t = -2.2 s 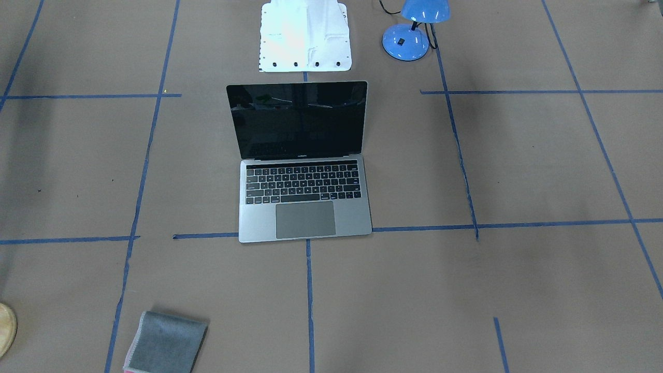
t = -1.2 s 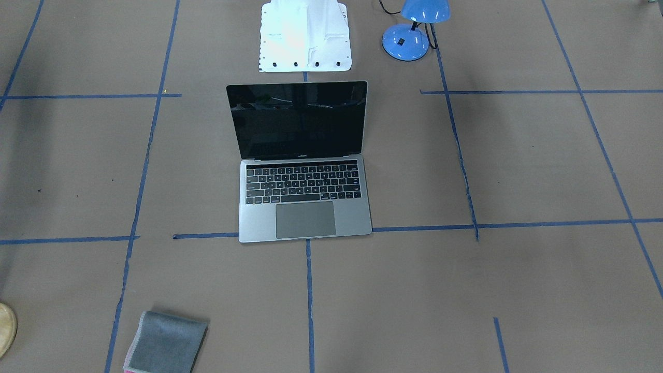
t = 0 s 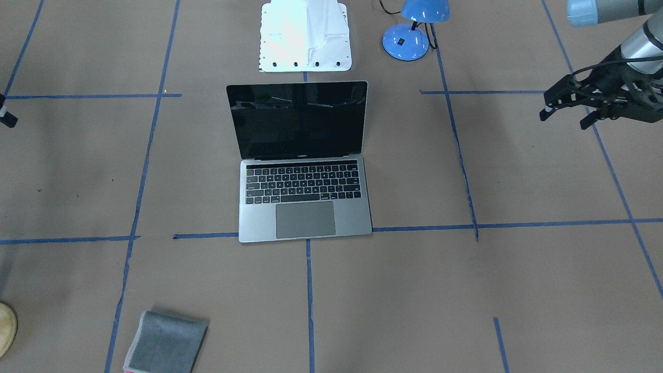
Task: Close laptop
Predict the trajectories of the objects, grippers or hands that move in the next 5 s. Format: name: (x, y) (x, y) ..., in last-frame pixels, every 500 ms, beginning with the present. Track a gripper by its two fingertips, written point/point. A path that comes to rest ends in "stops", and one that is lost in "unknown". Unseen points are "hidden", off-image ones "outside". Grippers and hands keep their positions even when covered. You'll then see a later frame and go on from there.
silver laptop: (300, 162) (300, 162) (300, 162) (300, 162) (300, 162) (300, 162) (300, 162) (300, 162) (300, 162) (301, 166) (302, 177)
robot's left gripper: (579, 127)/(542, 119) (507, 113)/(474, 105) (438, 97)/(416, 92) (397, 82)/(397, 82) (373, 73)/(373, 73) (359, 74)/(359, 74) (359, 79)/(359, 79) (359, 81)/(359, 81) (359, 84)/(359, 84) (361, 94)/(361, 93) (362, 107)/(361, 107)
robot's right gripper: (10, 124)/outside (58, 110)/(29, 116) (109, 93)/(97, 96) (165, 78)/(162, 78) (203, 67)/(203, 67) (224, 68)/(224, 68) (238, 69)/(238, 69) (233, 80)/(233, 80) (240, 91)/(240, 91) (240, 102)/(240, 102) (237, 122)/(237, 122)

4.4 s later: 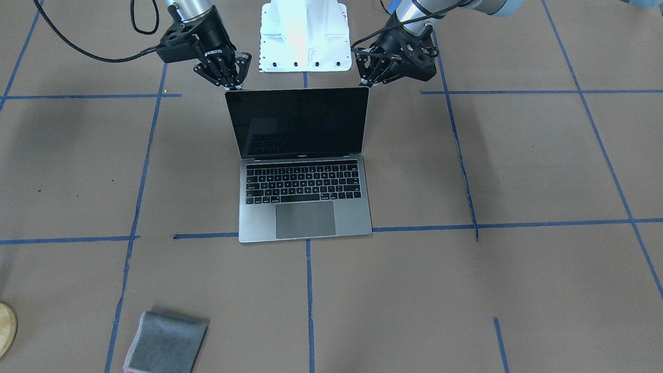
silver laptop: (300, 165) (301, 176) (302, 187) (303, 192) (303, 197) stops
robot's left gripper: (361, 92)/(360, 92) (362, 105)/(362, 105) (361, 121)/(360, 121) (359, 141)/(359, 141) (358, 167)/(358, 167) (362, 203)/(362, 203) (364, 214)/(363, 214) (399, 214)/(374, 217) (505, 203)/(463, 201) (633, 185)/(588, 177) outside
robot's right gripper: (240, 100)/(240, 100) (238, 120)/(238, 120) (237, 139)/(237, 139) (241, 159)/(241, 159) (242, 180)/(242, 180) (247, 206)/(247, 206) (250, 215)/(250, 215) (223, 219)/(206, 216) (118, 221)/(71, 222) outside outside

